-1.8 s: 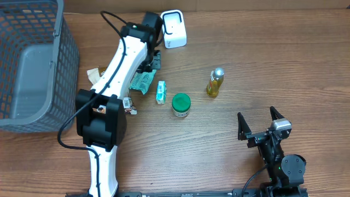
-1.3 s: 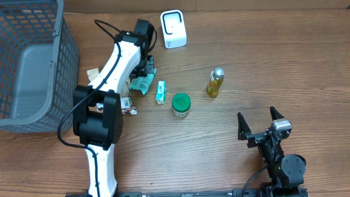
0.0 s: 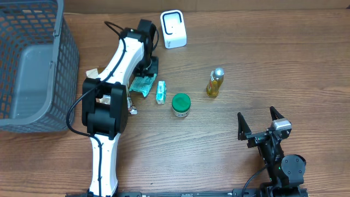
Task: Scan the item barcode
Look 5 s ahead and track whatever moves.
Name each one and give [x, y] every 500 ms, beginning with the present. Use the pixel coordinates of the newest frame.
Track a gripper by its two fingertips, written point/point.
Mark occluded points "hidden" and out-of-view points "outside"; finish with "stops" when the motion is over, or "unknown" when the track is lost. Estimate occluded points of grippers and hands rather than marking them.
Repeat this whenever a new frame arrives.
brown and beige snack bag: [112, 90] [112, 90] [112, 90] [112, 90] [112, 90] [112, 90] [112, 90] [117, 89] [120, 89] stops
robot's left gripper: [144, 76]/[150, 76] [140, 77]/[153, 77] [137, 81]/[138, 81] [129, 72]/[129, 72] [106, 96]/[106, 96] [113, 106]/[113, 106] [100, 99]/[100, 99] [106, 95]/[106, 95] [108, 80]/[108, 80] [89, 26]/[93, 25] [75, 29]/[106, 19]

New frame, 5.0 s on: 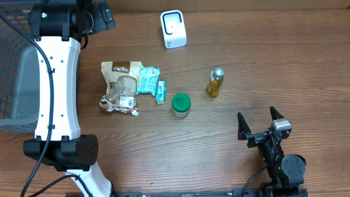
robot's right gripper: [240, 114]/[268, 107] [240, 114]/[268, 107] [241, 113]/[269, 107] [240, 114]/[268, 107] [238, 117]/[263, 109] [257, 119]/[288, 108] [246, 99]/[274, 95] [227, 87]/[251, 89] [220, 87]/[241, 92] [225, 89]/[248, 95] [227, 89]/[250, 95]

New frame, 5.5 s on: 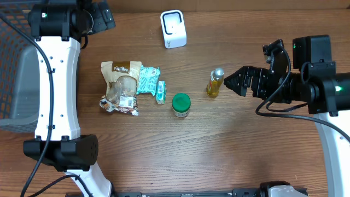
robot's right gripper: [227, 83]/[250, 88] [226, 83]/[250, 88] [227, 83]/[250, 88] [228, 83]/[252, 88] [228, 83]/[252, 88] [228, 82]/[252, 87] [226, 85]/[250, 89] [212, 85]/[239, 88] [205, 73]/[233, 73] [203, 78]/[229, 76] [204, 80]/[226, 78]

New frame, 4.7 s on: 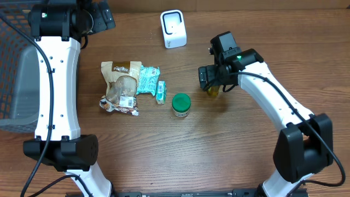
bottle of yellow liquid: [215, 83] [215, 83] [215, 83] [215, 83] [215, 83] [215, 83] [212, 78] [194, 88] [191, 104] [191, 105] [192, 108]
robot's right gripper: [202, 80]/[227, 78] [205, 80]/[226, 78] [204, 79]/[227, 76] [205, 79]/[226, 77] [207, 78]/[224, 76] [212, 79]/[221, 78] [212, 73]/[220, 73] [199, 82]/[206, 82] [198, 96]/[204, 97] [198, 97]/[204, 98] [199, 101]/[205, 102]

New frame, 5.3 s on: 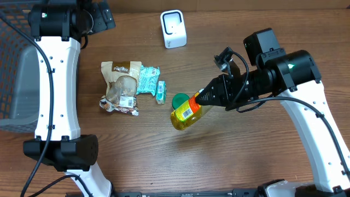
bottle of yellow liquid: [192, 110] [192, 109] [192, 109] [192, 109] [194, 106] [200, 101] [204, 95] [221, 86] [223, 85] [224, 87] [228, 88]
robot's right gripper: [199, 102]/[204, 102] [199, 101]/[204, 102] [199, 101]/[204, 102] [199, 101]/[204, 102] [199, 100]/[204, 101] [204, 96]/[210, 96] [207, 88]/[214, 88] [224, 80]/[232, 81] [225, 79]/[234, 80] [225, 82]/[233, 83] [227, 84]/[235, 85]

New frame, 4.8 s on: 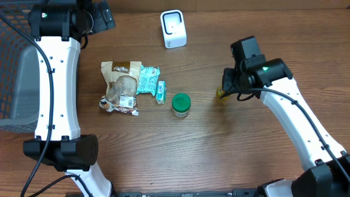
bottle of yellow liquid: [226, 88] [230, 88] [230, 84] [236, 18] [201, 10] [178, 9] [177, 15] [185, 13] [214, 23] [261, 60] [267, 73]
robot's right gripper: [227, 84]/[234, 85] [230, 83]/[238, 84] [231, 72]/[239, 72] [233, 16]/[243, 16] [188, 15]/[196, 12] [169, 16]/[175, 12] [170, 23]/[175, 18] [175, 23]/[179, 19] [211, 27]/[219, 24] [265, 54]/[273, 56] [267, 66]/[275, 68]

